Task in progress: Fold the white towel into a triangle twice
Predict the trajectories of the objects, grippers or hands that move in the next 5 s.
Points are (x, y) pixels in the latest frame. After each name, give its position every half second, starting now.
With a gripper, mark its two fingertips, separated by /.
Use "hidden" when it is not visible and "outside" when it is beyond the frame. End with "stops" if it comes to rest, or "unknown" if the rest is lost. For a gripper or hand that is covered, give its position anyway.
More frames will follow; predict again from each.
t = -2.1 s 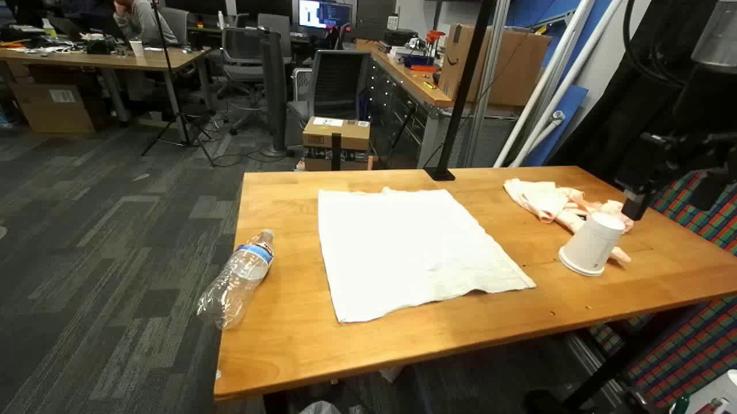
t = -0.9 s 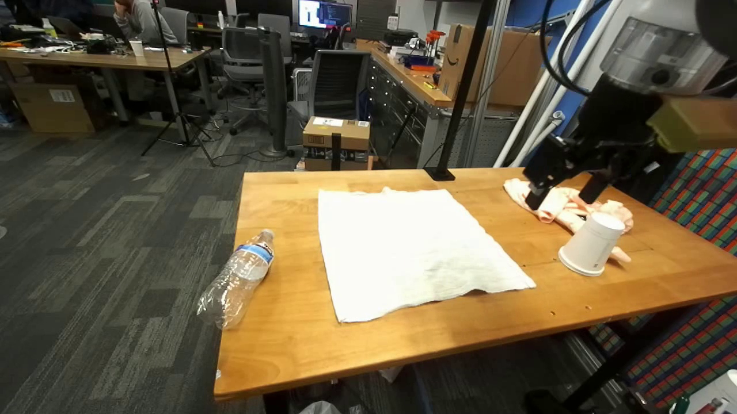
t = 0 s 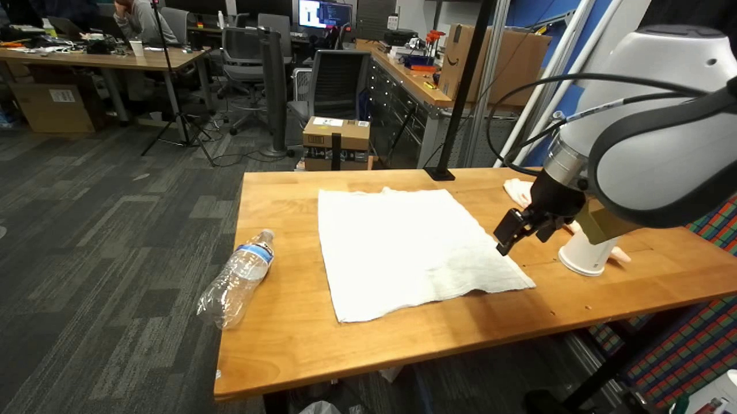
white towel: (408, 250) (408, 250) (408, 250) (408, 250) (408, 250) (410, 250) (412, 250) (404, 248) (396, 246) (384, 242) (376, 236)
gripper: (538, 238)/(502, 251) (542, 237)/(509, 248) (527, 257)/(495, 264) (539, 272)/(508, 280) (535, 278)/(505, 287) (533, 279)/(512, 286) (526, 279)/(523, 280) (524, 232)/(522, 233) (467, 198)/(465, 199) (402, 186)/(400, 187) (355, 181)/(353, 182)

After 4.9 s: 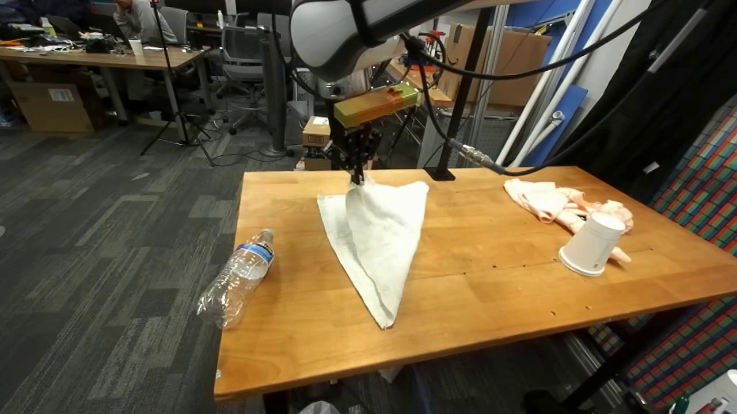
gripper: (360, 181)/(358, 182) (328, 187)/(326, 188) (332, 172)/(307, 178) (388, 135)/(354, 143) (419, 144)/(388, 152) (431, 147)/(400, 153) (427, 162)/(396, 165) (426, 189)/(396, 192) (422, 197)/(398, 199) (406, 199)/(400, 200) (401, 176)/(399, 177)

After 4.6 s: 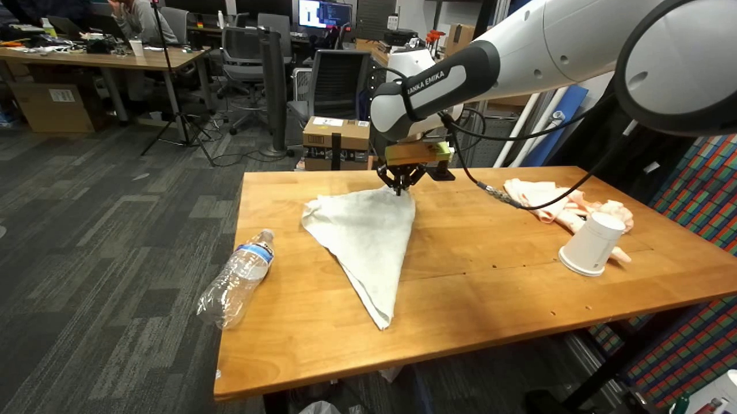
white towel: (368, 237) (369, 234) (370, 236) (373, 257) (371, 286) (359, 302) (347, 318) (336, 330) (327, 339) (322, 343) (319, 344)
gripper: (403, 198)/(400, 198) (401, 170)/(399, 171) (408, 167)/(406, 167) (419, 198)/(416, 199) (401, 245)/(397, 247) (387, 274)/(384, 276) (349, 303)/(344, 305) (319, 320)/(314, 322) (310, 321)/(290, 327) (318, 317)/(285, 327) (318, 317)/(285, 327)

